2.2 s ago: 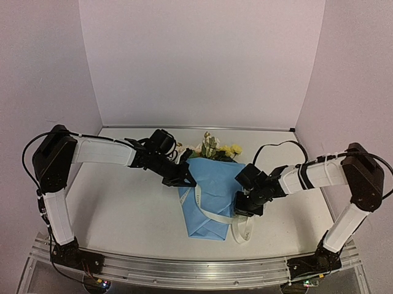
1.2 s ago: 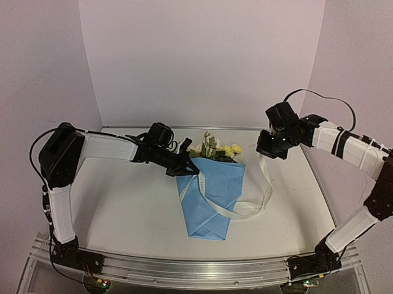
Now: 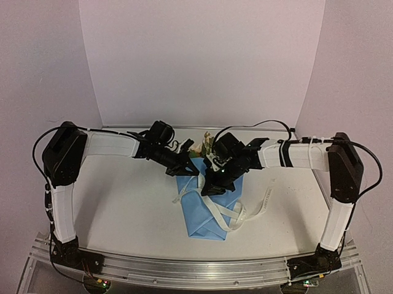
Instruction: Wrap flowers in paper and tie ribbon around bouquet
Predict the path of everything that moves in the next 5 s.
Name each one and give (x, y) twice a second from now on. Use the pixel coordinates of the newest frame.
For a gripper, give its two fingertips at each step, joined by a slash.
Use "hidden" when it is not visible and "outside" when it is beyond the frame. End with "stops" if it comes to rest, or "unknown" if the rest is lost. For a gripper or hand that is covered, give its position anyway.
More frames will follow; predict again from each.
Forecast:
cream printed ribbon: (225, 210) (225, 208) (228, 203) (228, 204) (227, 203) (223, 201) (221, 200) stops
left gripper: (198, 175)/(200, 173) (197, 172)/(199, 170) (197, 181)/(199, 178) (201, 188)/(204, 184) (198, 188)/(205, 183) (193, 182)/(201, 175) (190, 180)/(194, 177) (191, 177)/(193, 175) (193, 181)/(197, 178) (189, 179)/(193, 175) (186, 174)/(191, 167)
right gripper: (201, 194)/(203, 195) (201, 193)/(203, 195) (203, 180)/(205, 183) (204, 181)/(206, 183) (207, 184)/(209, 186) (206, 183)/(208, 185) (203, 183)/(205, 185) (201, 181)/(203, 184) stops

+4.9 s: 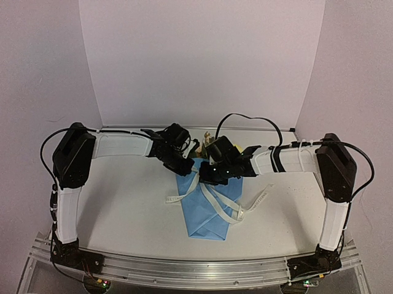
left gripper: (187, 175)/(192, 168) (182, 170)/(187, 162) (184, 168)/(189, 157) (187, 172)/(190, 161) (189, 173)/(191, 166) (190, 171)/(191, 169) (189, 170)/(190, 168) (188, 170)/(190, 168) (190, 169)/(191, 167) (201, 160)/(202, 157) (208, 163)/(210, 161)
right gripper: (199, 179)/(201, 182) (199, 180)/(201, 182) (199, 180)/(201, 183) (199, 180)/(201, 183) (199, 181)/(201, 183) (201, 180)/(204, 185) (222, 186)/(232, 192) (251, 198)/(265, 203) (255, 201)/(258, 203) (264, 189)/(267, 190) (270, 175)/(272, 176)

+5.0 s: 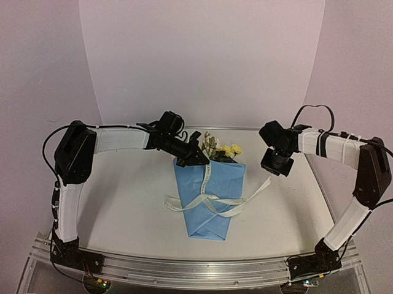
cream printed ribbon: (215, 198) (216, 193) (215, 192) (214, 185) (212, 186) (216, 194) stops
left gripper: (209, 164)/(210, 161) (219, 145)/(220, 142) (182, 151)/(184, 149) (154, 160)/(155, 158) (141, 171)/(142, 168) (151, 180)/(152, 178) (157, 183)/(158, 180) (158, 181)/(160, 178) (158, 176)/(160, 174) (159, 174)/(160, 172) (160, 173)/(161, 170)
right gripper: (270, 175)/(273, 175) (276, 170)/(279, 171) (284, 169)/(286, 170) (290, 167)/(292, 168) (294, 167)/(296, 168) (298, 172)/(306, 174) (261, 181)/(265, 185) (239, 193)/(243, 200) (236, 193)/(241, 200) (234, 193)/(240, 200) (233, 194)/(238, 202)

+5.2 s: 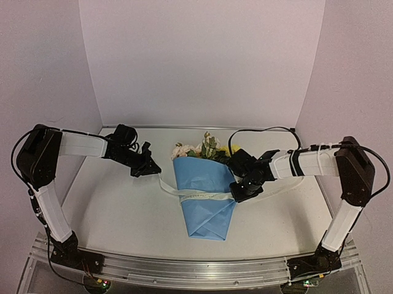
cream printed ribbon: (218, 196) (218, 191) (218, 189) (218, 189) (218, 189) (217, 189) (216, 189) (215, 189) (214, 189) (207, 190) (200, 190)
left gripper: (160, 172)/(161, 170) (161, 171)/(162, 168) (162, 171)/(163, 168) (162, 171)/(163, 168) (161, 171)/(162, 168) (158, 170)/(159, 168) (155, 171)/(157, 168) (154, 171)/(156, 169) (150, 171)/(152, 169) (126, 180)/(126, 178) (93, 186)/(94, 184)
right gripper: (232, 195)/(238, 203) (235, 188)/(238, 193) (238, 185)/(241, 190) (237, 186)/(241, 192) (234, 187)/(239, 194) (233, 187)/(237, 194) (231, 188)/(236, 194) (228, 191)/(234, 198) (231, 189)/(235, 195) (237, 190)/(240, 195) (244, 193)/(246, 196)

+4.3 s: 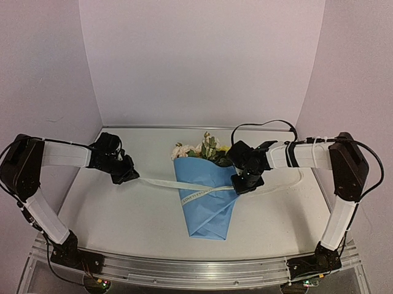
cream printed ribbon: (210, 189) (203, 190) (200, 192) (200, 194) stops
left gripper: (139, 178)/(139, 175) (106, 184)/(107, 181) (95, 184)/(98, 178) (98, 179)/(106, 168) (107, 178)/(117, 160) (159, 206)/(164, 184) (178, 199)/(180, 183) (170, 193)/(172, 185) (161, 197)/(166, 181) (174, 199)/(175, 181) (176, 197)/(176, 183)
right gripper: (235, 189)/(238, 194) (241, 192)/(243, 195) (243, 192)/(245, 197) (242, 191)/(244, 200) (239, 189)/(243, 202) (232, 185)/(239, 203) (234, 186)/(242, 203) (227, 197)/(239, 212) (223, 197)/(236, 211) (225, 194)/(238, 208) (227, 192)/(239, 206)

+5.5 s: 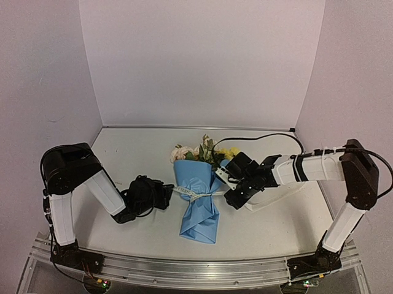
cream printed ribbon: (200, 195) (196, 197) (192, 198) (192, 194) (193, 193) (197, 193) (203, 193) (208, 194) stops
bouquet in blue paper: (201, 187) (197, 188) (192, 188) (193, 187) (194, 186) stops
left gripper: (173, 189)/(174, 186) (159, 193)/(160, 190) (145, 198)/(146, 195) (141, 195)/(142, 193) (140, 192)/(142, 189) (152, 189)/(154, 187) (170, 187)/(172, 184) (189, 185)/(190, 182) (192, 182)/(193, 179) (188, 179)/(189, 176) (185, 176)/(186, 173)
right gripper: (224, 195)/(230, 203) (225, 195)/(229, 201) (227, 195)/(229, 199) (232, 192)/(233, 195) (236, 192)/(237, 195) (229, 192)/(230, 195) (218, 191)/(219, 193) (206, 190)/(208, 192) (197, 190)/(199, 193) (188, 192)/(190, 195) (178, 186)/(180, 189)

